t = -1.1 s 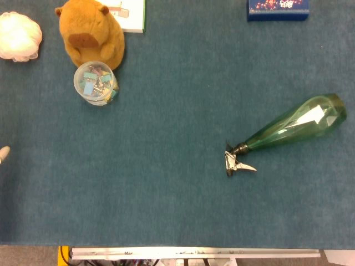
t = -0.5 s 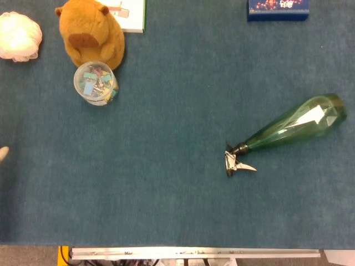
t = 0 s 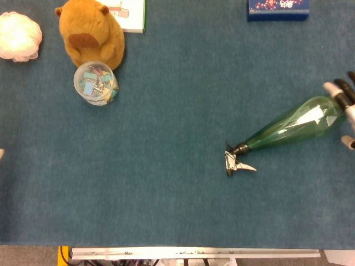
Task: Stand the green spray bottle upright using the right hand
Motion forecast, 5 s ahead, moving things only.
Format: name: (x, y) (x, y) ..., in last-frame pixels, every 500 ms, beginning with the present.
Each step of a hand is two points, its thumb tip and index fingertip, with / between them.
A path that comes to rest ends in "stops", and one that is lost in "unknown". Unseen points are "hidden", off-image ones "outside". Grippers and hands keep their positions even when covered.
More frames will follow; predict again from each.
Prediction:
green spray bottle: (294, 127) (294, 127) (294, 127) (294, 127) (294, 127) (294, 127) (294, 127) (268, 124) (259, 112) (264, 102) (268, 97)
right robot hand: (343, 139)/(326, 85) (312, 141)/(281, 95) (302, 146)/(268, 106) (296, 145)/(264, 108) (292, 143)/(263, 112) (290, 141)/(265, 114) (290, 140)/(267, 115) (270, 141)/(252, 109) (252, 132)/(245, 93) (257, 120)/(256, 82) (259, 114)/(261, 78)

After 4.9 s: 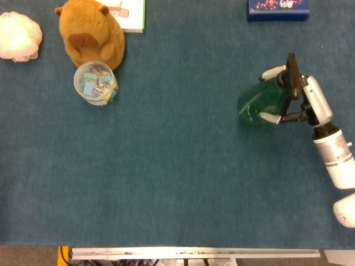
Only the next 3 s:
right robot hand: (260, 114)/(261, 79) (258, 112)/(260, 76) (258, 115)/(258, 81) (259, 122)/(260, 80) (265, 126)/(268, 68) (278, 132)/(286, 69) (296, 129)/(310, 67)

